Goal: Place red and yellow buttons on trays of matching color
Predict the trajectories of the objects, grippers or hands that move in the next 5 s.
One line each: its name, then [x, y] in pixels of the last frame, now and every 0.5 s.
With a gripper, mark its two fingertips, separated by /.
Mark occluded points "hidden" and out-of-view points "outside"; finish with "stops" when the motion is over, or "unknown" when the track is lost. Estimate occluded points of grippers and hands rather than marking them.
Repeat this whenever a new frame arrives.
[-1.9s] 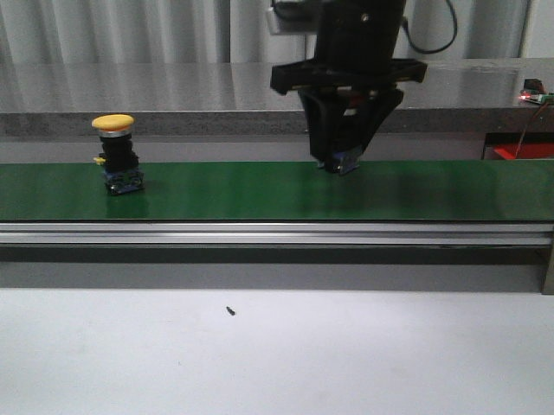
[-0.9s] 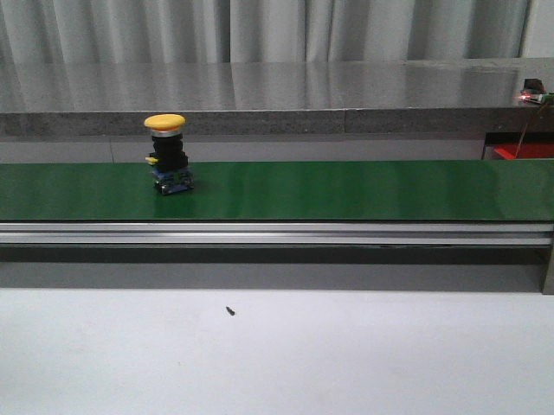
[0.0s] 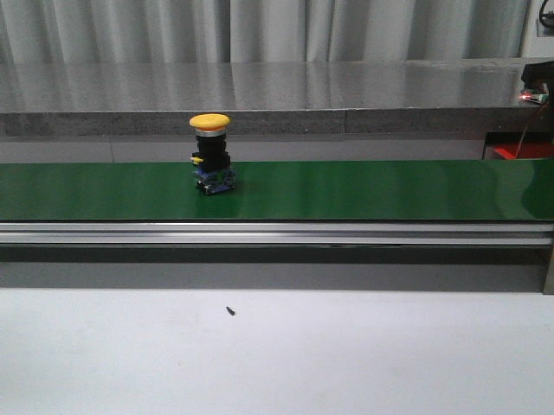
yellow push button: [212, 155] [238, 154] [261, 154] [287, 154] [310, 154] [332, 154] [359, 154] [386, 153] [412, 153] [436, 152] [460, 152]
robot's right gripper: [546, 128]/outside outside [552, 174]/outside [552, 141]/outside outside outside outside [397, 13]/[453, 18] [378, 91]/[431, 92] [391, 141]/[441, 134] [422, 159]/[464, 154]

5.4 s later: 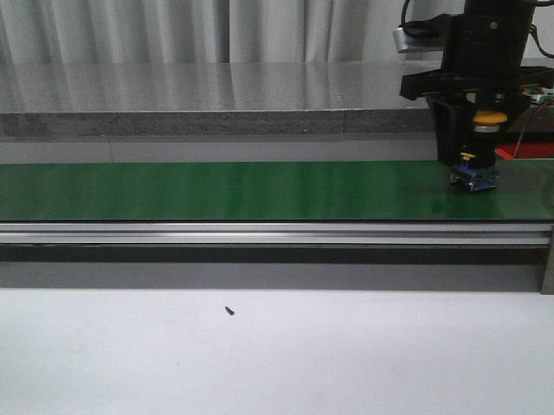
robot's right gripper: [438, 156]/[467, 153] [468, 90]/[500, 87] outside outside outside outside outside outside outside outside outside

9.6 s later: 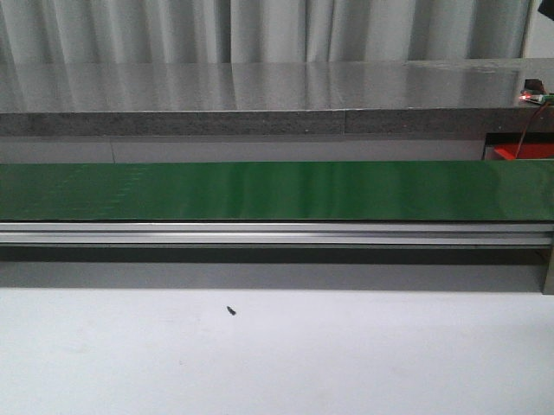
yellow push button: hidden hidden hidden hidden hidden hidden hidden [0, 167] [5, 160] [23, 160] [45, 159]

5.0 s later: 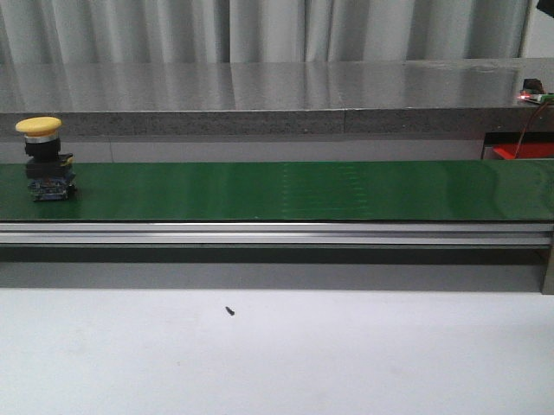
yellow push button: [46, 159] [71, 159] [96, 159] [120, 159] [144, 159] [170, 159] [194, 159] [219, 159] [246, 159] [272, 159] [299, 158]
red push button: hidden hidden hidden hidden hidden hidden hidden hidden [0, 166] [11, 163] [25, 159]
robot's right gripper: outside outside outside outside outside outside outside outside outside [468, 66]/[528, 73] [323, 62]/[380, 68]

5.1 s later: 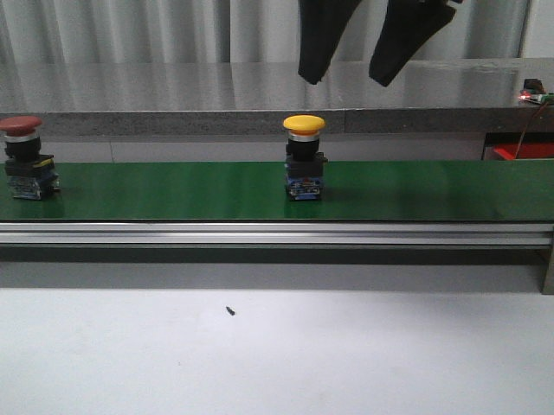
yellow push button: [305, 158] [321, 158] [337, 159] [353, 159] hidden hidden hidden hidden hidden hidden hidden
red push button: [28, 158] [48, 158] [68, 158] [87, 158] [113, 158] [139, 158] [164, 158] [190, 158] [216, 158] [239, 157] [262, 157]
robot's right gripper: [310, 68]/[366, 74] [294, 128]/[344, 126] [300, 168]/[347, 162] [324, 169]/[356, 163] [400, 90]/[436, 87] outside outside stops

